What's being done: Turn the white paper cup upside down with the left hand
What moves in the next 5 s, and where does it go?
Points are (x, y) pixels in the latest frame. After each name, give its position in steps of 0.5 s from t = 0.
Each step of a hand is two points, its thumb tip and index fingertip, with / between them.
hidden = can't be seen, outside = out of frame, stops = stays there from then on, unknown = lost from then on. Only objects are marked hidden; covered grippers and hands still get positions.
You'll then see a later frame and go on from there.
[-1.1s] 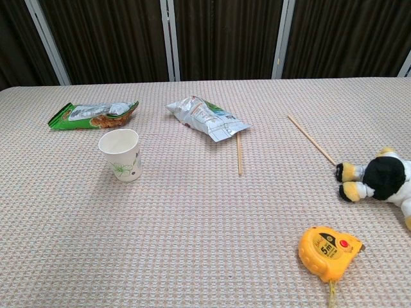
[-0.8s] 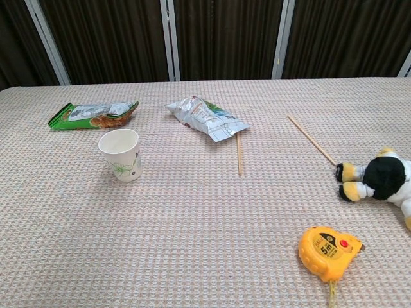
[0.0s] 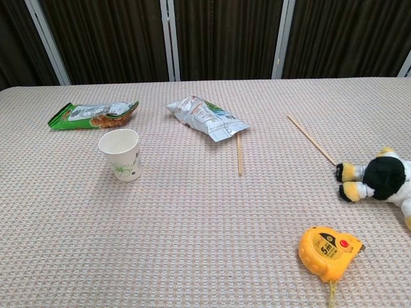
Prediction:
white paper cup: (121, 154) (121, 154) (121, 154) (120, 157) (127, 165) (124, 174) (107, 174) (107, 176) (117, 179) (150, 164) (133, 183)
left robot hand: outside (33, 146)/(65, 89) (106, 158)/(127, 117) (115, 163)/(123, 134) (121, 170)/(125, 143) (112, 182)/(120, 147) (90, 185)/(110, 140) (110, 191)/(126, 157) (128, 191)/(133, 165) (166, 169)/(160, 142) (137, 192)/(139, 157)

